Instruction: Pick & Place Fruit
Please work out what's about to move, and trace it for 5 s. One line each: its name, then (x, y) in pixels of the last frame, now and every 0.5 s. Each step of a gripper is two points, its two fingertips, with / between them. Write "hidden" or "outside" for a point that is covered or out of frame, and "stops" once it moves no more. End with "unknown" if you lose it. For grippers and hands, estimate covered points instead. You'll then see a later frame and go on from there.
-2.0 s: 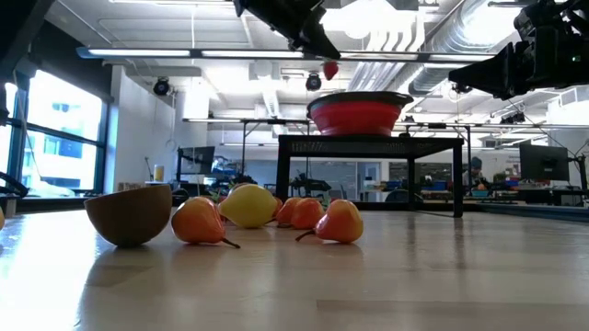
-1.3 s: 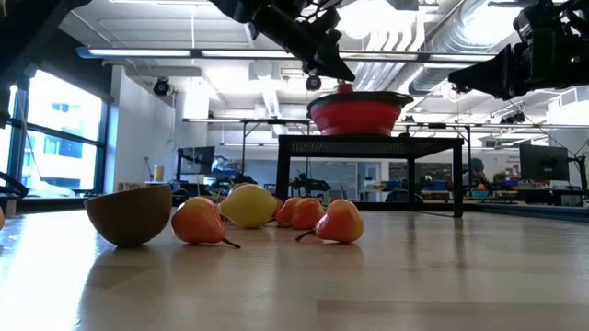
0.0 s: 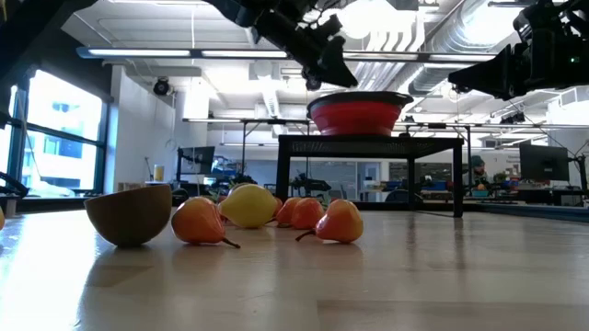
robot's left gripper: (351, 86)/(356, 84) (336, 60)/(343, 55) (348, 45)/(354, 39) (331, 32)/(336, 25) (271, 25)/(274, 14) (251, 17)/(251, 1) (252, 21)/(252, 5) (253, 27)/(254, 13) (257, 27)/(255, 11) (258, 31)/(257, 21) (259, 34)/(257, 24)

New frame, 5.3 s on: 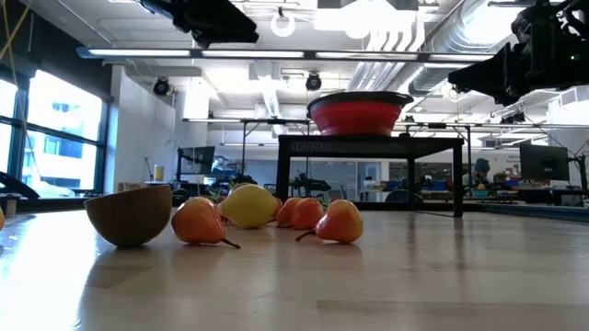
robot's left gripper: (259, 39)/(257, 30) (264, 64)/(261, 55) (270, 71)/(265, 65) (270, 84)/(271, 72) (269, 105)/(266, 99) (266, 152)/(259, 146) (252, 174)/(240, 166) stops
robot's right gripper: (450, 78)/(449, 79) (450, 78)/(449, 79) (450, 78)/(449, 79) (450, 82)/(449, 83) (450, 82)/(450, 83) (450, 90)/(450, 91) stops

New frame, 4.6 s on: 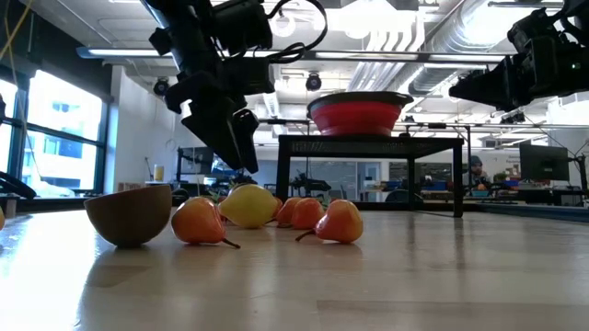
dark purple fruit: (245, 200) (245, 200) (245, 200) (232, 201) (220, 201) (218, 201) stops
red fruit with green leaves: (219, 208) (219, 208) (219, 208) (207, 208) (197, 208) (191, 207) stops
robot's left gripper: (254, 173)/(238, 170) (254, 173)/(238, 170) (255, 191)/(243, 188) (253, 196)/(240, 193) (235, 202)/(220, 200) (237, 216)/(222, 217) (227, 218)/(212, 219) (228, 217)/(214, 219) (227, 217)/(215, 219) (229, 217)/(219, 218) (238, 214)/(229, 216)

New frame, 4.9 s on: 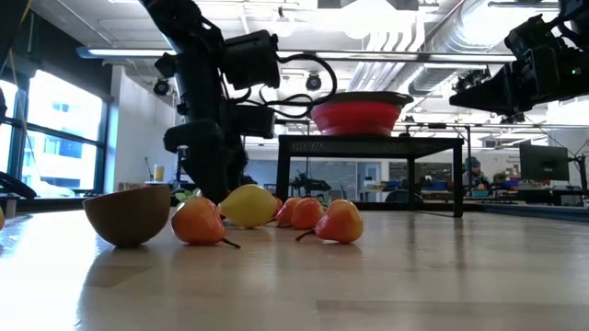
robot's left gripper: (234, 215)/(225, 217) (249, 210)/(242, 212) (230, 217)/(223, 215) (259, 191)/(258, 186) (245, 148)/(262, 134) (212, 150)/(238, 142) (183, 180)/(207, 177) (194, 184)/(220, 180) (194, 183)/(218, 176) (201, 184)/(225, 176) (201, 184)/(225, 176)

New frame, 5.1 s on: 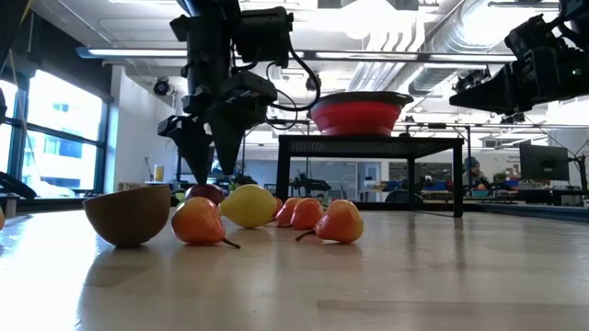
robot's left gripper: (201, 184)/(225, 176) (201, 184)/(225, 176) (202, 184)/(226, 177) (204, 184)/(223, 177) (216, 183)/(235, 175) (217, 184)/(240, 173) (216, 185)/(241, 172) (219, 185)/(245, 171) (212, 185)/(237, 173) (203, 185)/(227, 177) (202, 185)/(224, 177)

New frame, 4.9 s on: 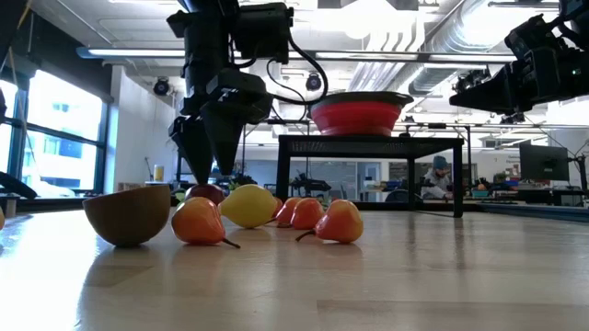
red fruit with green leaves: (186, 207) (186, 207) (184, 208) (174, 207) stops
robot's left gripper: (202, 185)/(224, 177) (203, 185)/(226, 178) (199, 195)/(222, 191) (196, 199)/(220, 196) (196, 213)/(220, 211) (189, 218)/(213, 217) stops

